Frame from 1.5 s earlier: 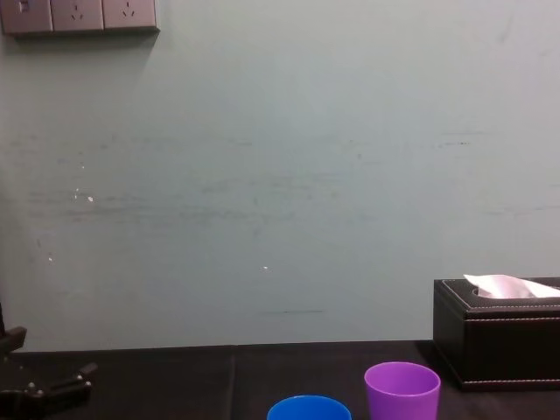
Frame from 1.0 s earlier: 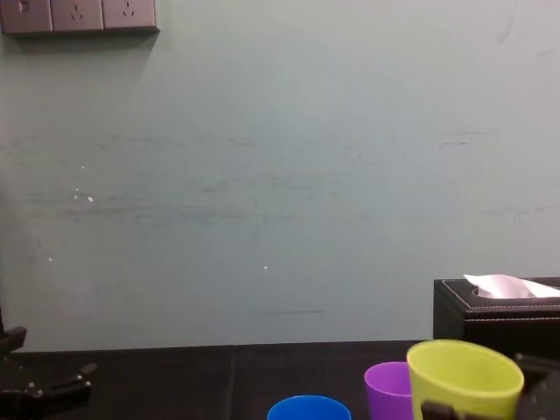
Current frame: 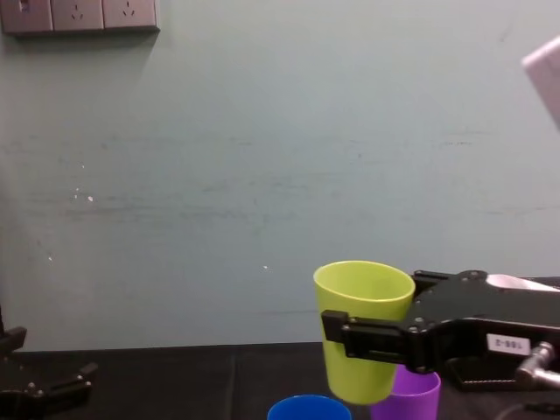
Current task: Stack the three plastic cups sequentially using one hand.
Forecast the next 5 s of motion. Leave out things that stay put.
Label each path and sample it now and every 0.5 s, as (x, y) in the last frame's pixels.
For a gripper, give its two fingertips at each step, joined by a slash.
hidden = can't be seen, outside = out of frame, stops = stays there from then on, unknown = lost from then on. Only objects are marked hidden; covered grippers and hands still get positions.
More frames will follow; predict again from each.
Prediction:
lime green plastic cup: (363, 330) (341, 342) (325, 351) (316, 353) (309, 356) (308, 362) (308, 367) (309, 383) (310, 407) stops
right gripper: (326, 325)/(382, 297) (304, 339)/(357, 312) (288, 349)/(339, 321) (280, 352)/(330, 324) (273, 355)/(323, 327) (273, 362)/(322, 334) (272, 368)/(322, 340) (270, 373)/(327, 337) (267, 377)/(334, 327) (314, 365)/(380, 319) (361, 352)/(425, 311)

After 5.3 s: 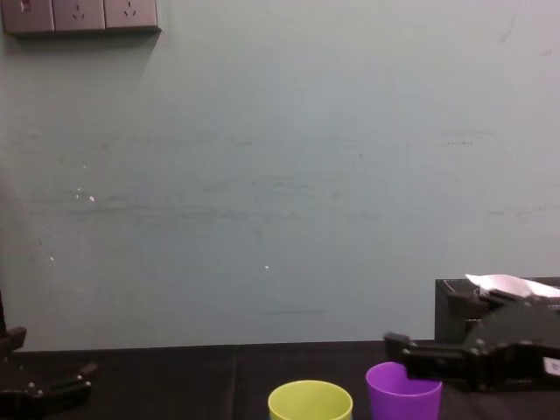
right gripper: (389, 345)/(452, 306) (407, 398)/(474, 363) (413, 418)/(480, 397) (407, 418)/(474, 403) (396, 418)/(463, 400) (385, 418)/(452, 398) (374, 418)/(438, 395) (362, 418)/(424, 385) (360, 418)/(422, 385) (366, 418)/(420, 387) (378, 416)/(419, 389)

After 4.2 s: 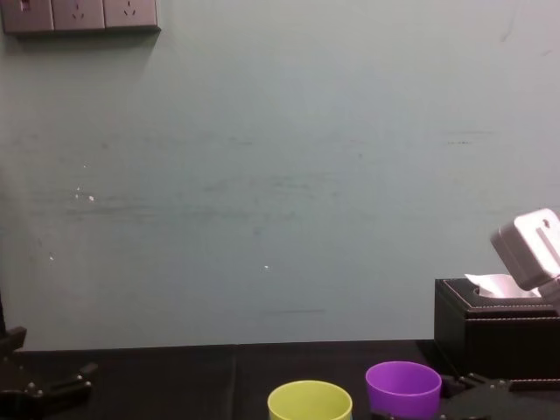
purple plastic cup: (403, 397) (402, 396) (401, 396) (402, 393) (420, 373) (416, 340) (387, 314) (352, 310) (321, 318) (316, 329) (315, 337)
right gripper: (360, 418)/(421, 385) (371, 417)/(420, 388) (382, 415)/(418, 390) (384, 411)/(420, 387) (402, 372)/(439, 350) (398, 336)/(436, 316) (369, 308)/(409, 288) (333, 303)/(376, 283) (301, 312)/(346, 291) (295, 324)/(339, 301) (294, 333)/(339, 308)

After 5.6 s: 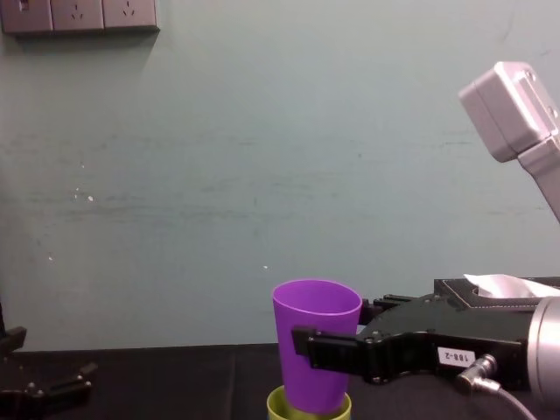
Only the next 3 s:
purple plastic cup: (316, 345) (312, 348) (311, 362) (310, 401) stops
right gripper: (296, 340)/(339, 316) (291, 344)/(335, 320) (289, 346)/(339, 318) (293, 349)/(363, 310) (338, 344)/(407, 307) (383, 338)/(451, 304) (409, 335)/(478, 302)

